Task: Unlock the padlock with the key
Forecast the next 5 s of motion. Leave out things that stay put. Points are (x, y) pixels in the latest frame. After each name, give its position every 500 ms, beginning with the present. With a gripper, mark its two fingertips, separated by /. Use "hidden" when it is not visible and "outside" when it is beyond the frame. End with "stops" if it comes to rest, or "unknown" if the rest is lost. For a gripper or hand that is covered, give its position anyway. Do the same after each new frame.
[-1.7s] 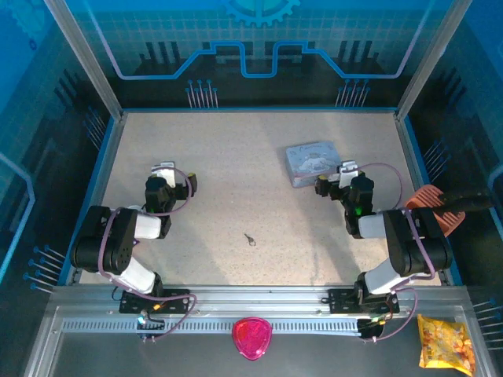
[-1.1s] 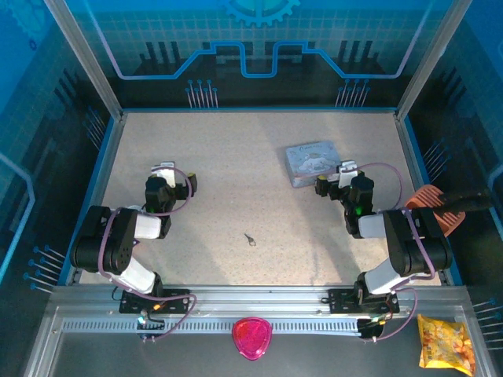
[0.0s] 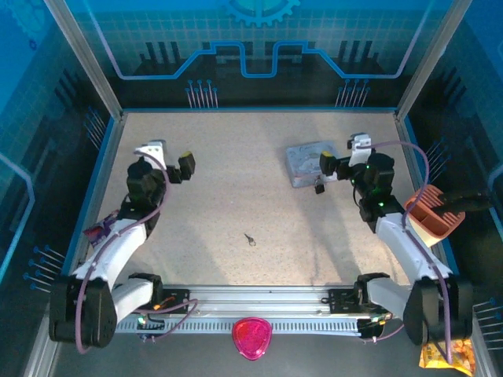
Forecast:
robot's left gripper: (160, 153)/(188, 153) (142, 162)/(164, 150) (208, 178)/(231, 177) (222, 184)/(247, 189) (220, 187)/(246, 192) (220, 187)/(246, 191) (213, 190)/(240, 192) (190, 202)/(216, 195) (188, 206)/(213, 198) stops
robot's right gripper: (326, 152)/(354, 146) (345, 157)/(370, 166) (318, 167)/(345, 173) (314, 145)/(340, 154) (315, 147)/(338, 156) (306, 150)/(330, 158) (293, 161)/(321, 163) (250, 229)/(272, 224) (250, 242)/(259, 240) (251, 240)/(254, 239) (252, 236)/(252, 236)

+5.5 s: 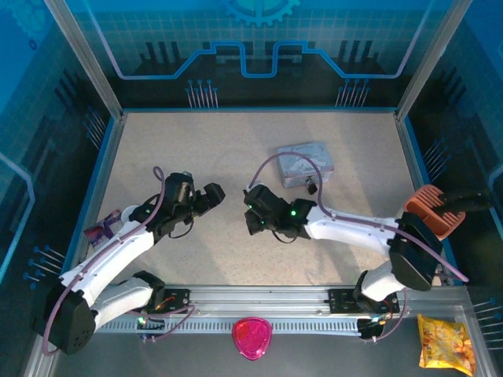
small metal key with ring: hidden hidden (234, 203) (233, 203) (233, 203) (236, 193) (242, 177) (250, 177) (256, 178) stops
robot's left gripper: (200, 208)/(220, 194) (219, 202)/(230, 192) (226, 201)/(235, 194) (231, 201)/(235, 197) (233, 199)/(233, 198) (228, 184)/(228, 183) (239, 168)/(239, 168) (252, 171)/(252, 171) (255, 171)/(255, 171) stops
robot's right gripper: (251, 216)/(252, 215) (242, 205)/(242, 205) (237, 207)/(238, 207) (237, 206)/(238, 206) (237, 207)/(238, 206) (247, 193)/(269, 187) (264, 184)/(276, 187) (263, 181)/(269, 181) (262, 181)/(264, 181) stops

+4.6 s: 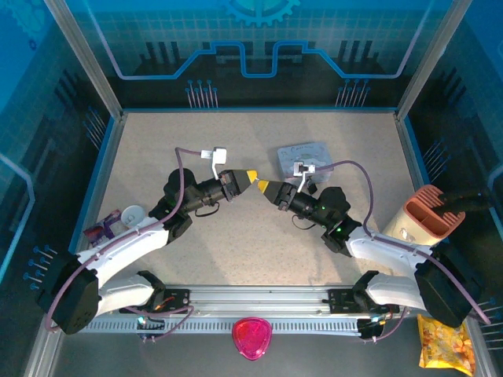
light blue tin box: (305, 165) (305, 165) (305, 165) (305, 165) (305, 165) (305, 165) (305, 165) (303, 165) (289, 168) (260, 177) (237, 185)
small metal key with ring: (258, 180) (259, 181) (260, 184) (299, 188) (338, 193) (376, 197) (375, 200) (370, 202) (358, 199) (339, 196) (323, 192)
robot's left gripper: (256, 173)/(256, 173) (256, 173)/(256, 173) (248, 175)/(256, 174) (237, 178)/(254, 174) (288, 194)/(307, 194) (303, 197)/(320, 197) (306, 190)/(321, 188) (302, 186)/(310, 185) (288, 185)/(291, 184) (250, 191)/(253, 191) (246, 212)/(249, 211)
robot's right gripper: (260, 183)/(261, 183) (261, 183)/(261, 183) (263, 186)/(263, 186) (296, 180)/(297, 180) (352, 184)/(353, 184) (379, 199)/(380, 199) (379, 203)/(380, 203) (374, 205)/(374, 205) (365, 203)/(366, 203) (342, 197)/(343, 197) (325, 196)/(326, 196)

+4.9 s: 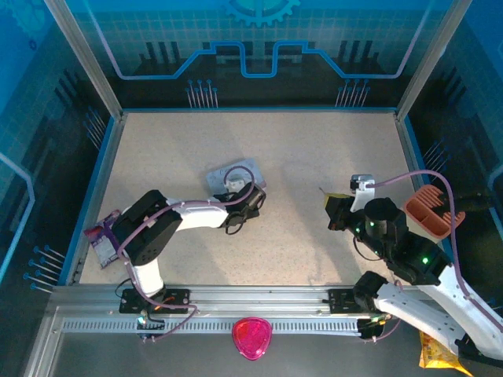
light blue tin box: (237, 184) (238, 188) (239, 191) (239, 189) (241, 186) (243, 187) (246, 187) (248, 187) (250, 188) (252, 188) (255, 188)
small metal key with ring: (324, 192) (320, 192) (317, 192) (312, 195) (301, 201) (287, 210) (277, 216) (273, 212) (270, 207) stops
robot's left gripper: (245, 208)/(248, 207) (248, 217)/(255, 215) (241, 220)/(254, 216) (245, 214)/(256, 211) (251, 210)/(254, 209) (254, 210)/(256, 209) (254, 207)/(256, 206) (257, 204)/(259, 203) stops
robot's right gripper: (327, 195)/(328, 195) (322, 196)/(322, 196) (320, 197)/(320, 197) (316, 198)/(317, 198) (307, 201)/(307, 201) (291, 213)/(292, 213) (278, 223)/(279, 223) (270, 215)/(271, 216) (272, 211)/(273, 211) stops

